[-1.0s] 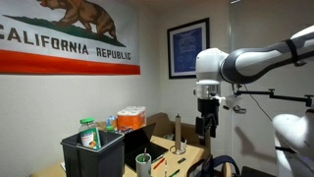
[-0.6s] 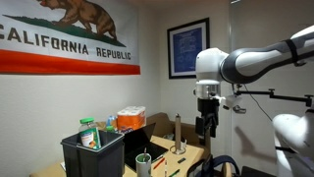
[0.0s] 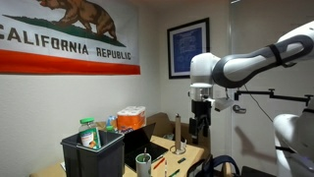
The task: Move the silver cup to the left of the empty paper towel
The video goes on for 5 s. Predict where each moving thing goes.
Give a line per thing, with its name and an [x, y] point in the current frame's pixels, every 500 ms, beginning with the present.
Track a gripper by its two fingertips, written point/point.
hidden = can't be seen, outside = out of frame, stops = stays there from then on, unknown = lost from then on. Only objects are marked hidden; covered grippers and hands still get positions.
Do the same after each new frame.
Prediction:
gripper: [205, 137]/[196, 144] [180, 132]/[171, 138] [156, 130]/[147, 136] [141, 130]/[131, 136] [134, 134]/[124, 140] [129, 138]/[119, 144] [128, 142]/[118, 148] [127, 145]/[119, 150] [125, 149]/[122, 151] [123, 148]/[122, 148] [121, 135]/[120, 135]

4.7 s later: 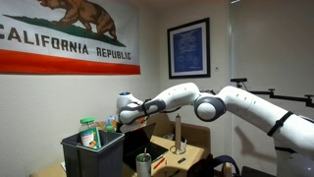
silver cup: hidden [122, 132] [137, 124] [155, 127] [167, 133] [176, 140] [175, 140] [174, 145] [173, 147] stops
gripper: [121, 143]/[120, 144] [124, 127]/[123, 127] [141, 116]/[140, 116] [159, 118]/[158, 118] [174, 129]/[173, 130] [179, 131]/[178, 131] [179, 132]/[178, 132] [178, 137]/[177, 137] [177, 139]/[176, 139] [179, 138]/[173, 139] [179, 134]/[169, 136]

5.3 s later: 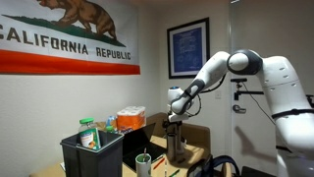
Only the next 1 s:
gripper: [177, 130]/[167, 132] [172, 118]/[162, 120] [171, 113]/[160, 116]

